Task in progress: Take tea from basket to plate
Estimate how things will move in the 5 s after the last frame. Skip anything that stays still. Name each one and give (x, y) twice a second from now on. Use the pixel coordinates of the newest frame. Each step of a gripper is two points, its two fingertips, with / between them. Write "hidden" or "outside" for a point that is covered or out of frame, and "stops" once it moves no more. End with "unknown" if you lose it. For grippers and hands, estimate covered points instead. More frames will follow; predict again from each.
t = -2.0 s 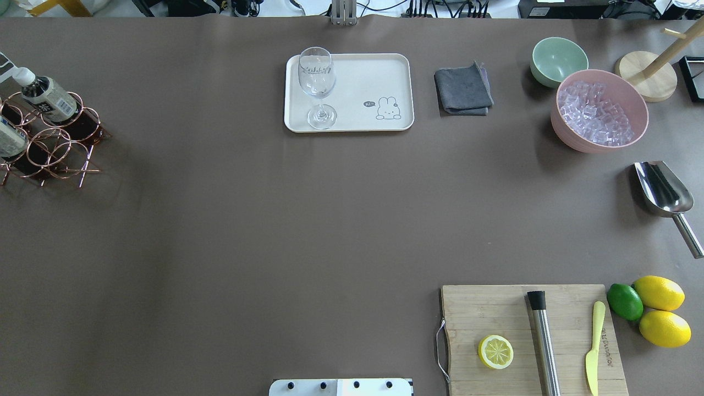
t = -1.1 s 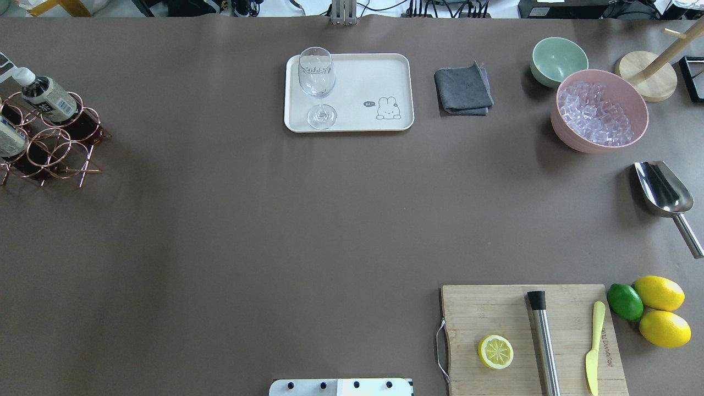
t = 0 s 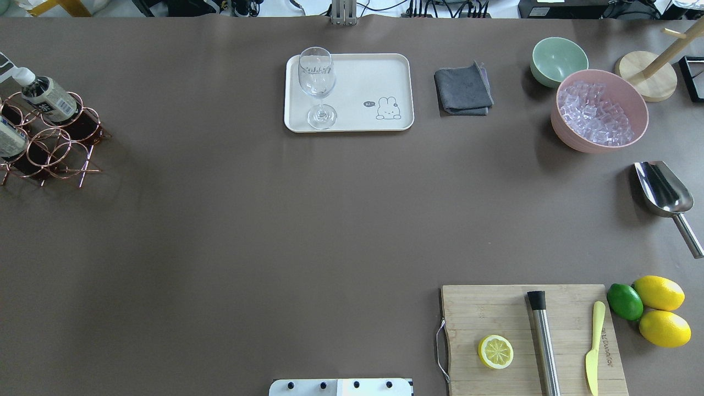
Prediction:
copper wire basket: (35, 136) (35, 136) (35, 136) (35, 136) (35, 136) (35, 136) (35, 136) (34, 138) (25, 141) (48, 136) (130, 159)
tea bottle with white cap: (58, 107) (58, 107) (58, 107) (58, 107) (58, 107) (58, 107) (57, 108) (55, 111) (48, 111) (77, 98) (171, 117)
tea bottle with white cap: (13, 144) (13, 144) (13, 144) (13, 144) (13, 144) (13, 144) (11, 146) (10, 147) (2, 156) (25, 147) (118, 169)
tea bottle with white cap: (0, 103) (0, 103) (0, 103) (0, 103) (0, 103) (0, 103) (0, 104) (0, 106) hidden (0, 101) (74, 126)
robot's left gripper: outside outside outside outside outside outside outside outside outside outside (36, 85)/(39, 73)
robot's right gripper: outside outside (676, 111)/outside (651, 111)/(678, 91) (652, 114)/(682, 100) (651, 113)/(683, 102) stops

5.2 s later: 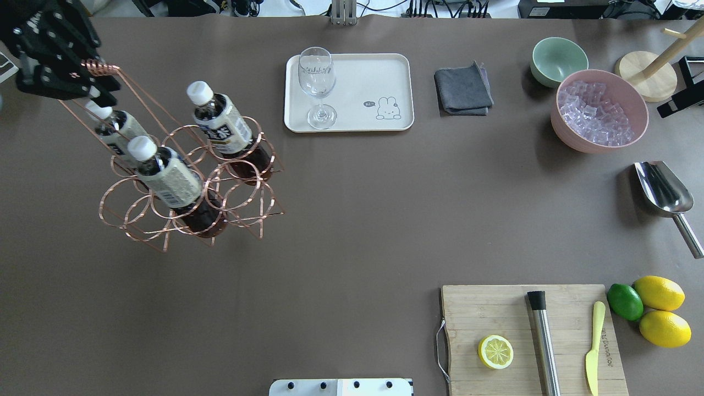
copper wire basket: (183, 176) (250, 194) (287, 211) (308, 226) (328, 242) (337, 245) stops
tea bottle with white cap: (231, 134) (299, 161) (335, 181) (355, 197) (374, 212) (382, 215) stops
tea bottle with white cap: (178, 187) (249, 208) (286, 226) (307, 241) (327, 256) (335, 259) stops
tea bottle with white cap: (128, 144) (200, 163) (238, 179) (259, 194) (280, 208) (288, 211) stops
robot's left gripper: (105, 103)/(109, 91) (235, 144)/(237, 133) (295, 182)/(297, 170) (324, 216)/(325, 204) (331, 220)/(332, 207) stops
robot's right gripper: (652, 117)/(684, 106) (651, 117)/(683, 107) (649, 119)/(681, 109) (645, 118)/(677, 108) (642, 108)/(675, 95) (642, 101)/(675, 87) (602, 100)/(632, 80) (499, 118)/(528, 94) (441, 167)/(468, 138) (409, 211)/(434, 177) (400, 221)/(425, 188)

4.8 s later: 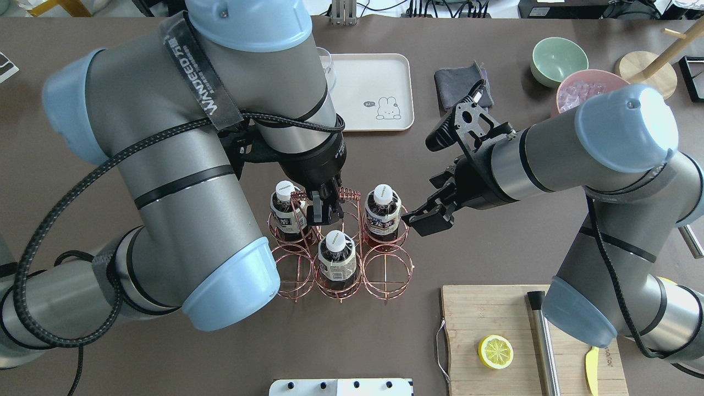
robot's right gripper: (403, 220)/(428, 185) (393, 220)/(416, 189) (379, 220)/(402, 189) (374, 216)/(396, 186) (372, 213)/(391, 186) (372, 211)/(390, 187) (371, 208)/(386, 189) (373, 205)/(383, 192) (372, 206)/(382, 192) (372, 211)/(381, 196) (375, 214)/(384, 199)

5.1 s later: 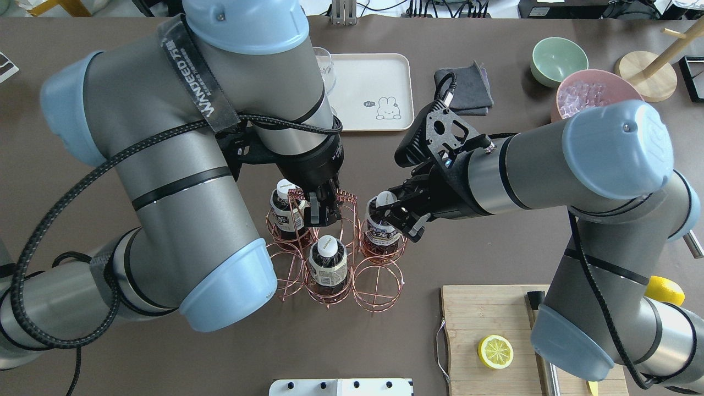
copper wire basket: (331, 250) (334, 247) (339, 244) (342, 243) (341, 238) (318, 216) (227, 188) (139, 179) (59, 181) (27, 183) (21, 146)
tea bottle with white cap: (383, 225) (390, 214) (398, 197) (409, 169) (427, 126) (432, 78) (416, 49) (400, 32) (383, 22) (371, 36) (373, 49)
tea bottle with white cap: (328, 265) (332, 262) (337, 258) (341, 256) (340, 252) (316, 232) (222, 203) (124, 192) (34, 191) (1, 196) (2, 158)
tea bottle with white cap: (289, 212) (288, 212) (290, 211) (294, 209) (292, 206) (269, 188) (178, 156) (93, 142) (20, 141) (0, 148) (0, 113)
robot's left gripper: (333, 221)/(334, 209) (333, 221)/(334, 209) (333, 220)/(333, 208) (331, 219)/(332, 206) (331, 218)/(332, 206) (292, 181)/(292, 168) (172, 152)/(175, 139) (26, 131)/(33, 119) outside outside outside
robot's right gripper: (377, 213)/(386, 197) (388, 199)/(397, 183) (399, 174)/(408, 159) (411, 144)/(421, 129) (433, 93)/(445, 80) (436, 35)/(449, 25) (410, 3)/outside outside outside (356, 6)/outside (364, 21)/(377, 14)

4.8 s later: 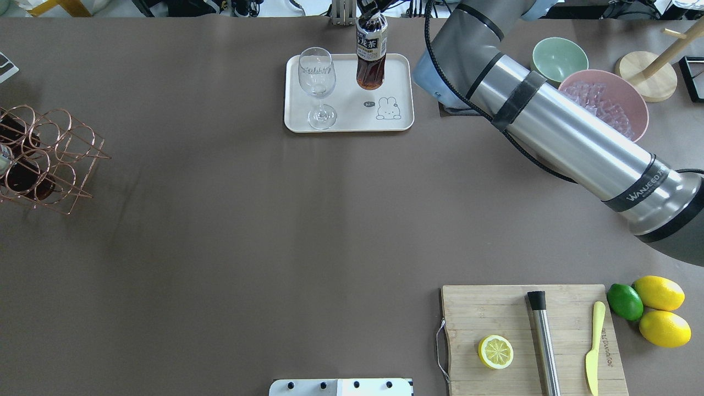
copper wire basket: (28, 156) (16, 128) (24, 112) (22, 117) (28, 118) stops
tea bottle with white cap: (372, 46) (376, 53) (378, 59) (377, 62) stops
tea bottle with white cap: (3, 171) (1, 137) (3, 121) (0, 127) (0, 125) (4, 121) stops
tea bottle with white cap: (0, 123) (0, 94) (0, 77) (0, 86) stops
robot's right gripper: (361, 17)/(374, 10) (370, 27)/(381, 21) (372, 32)/(383, 25) (374, 37)/(385, 31) (374, 38)/(386, 31) (365, 41)/(396, 24) (363, 39)/(397, 21) (376, 23)/(412, 6) (446, 19)/(483, 2) (556, 44)/(588, 23) (637, 90)/(671, 72)

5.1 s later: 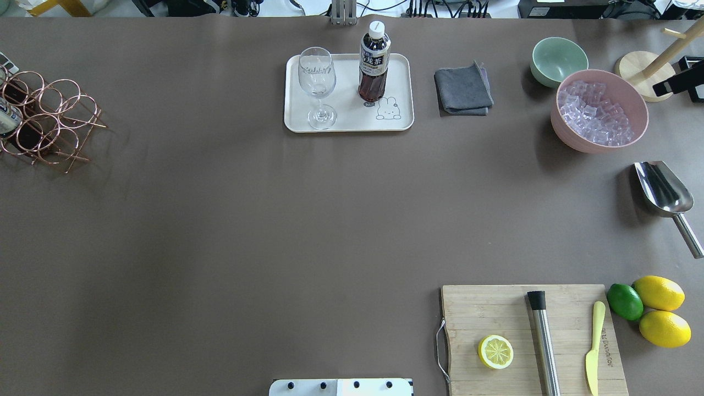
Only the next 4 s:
robot's right gripper: (648, 95)/(682, 79) (692, 118)/outside outside outside outside outside outside stops

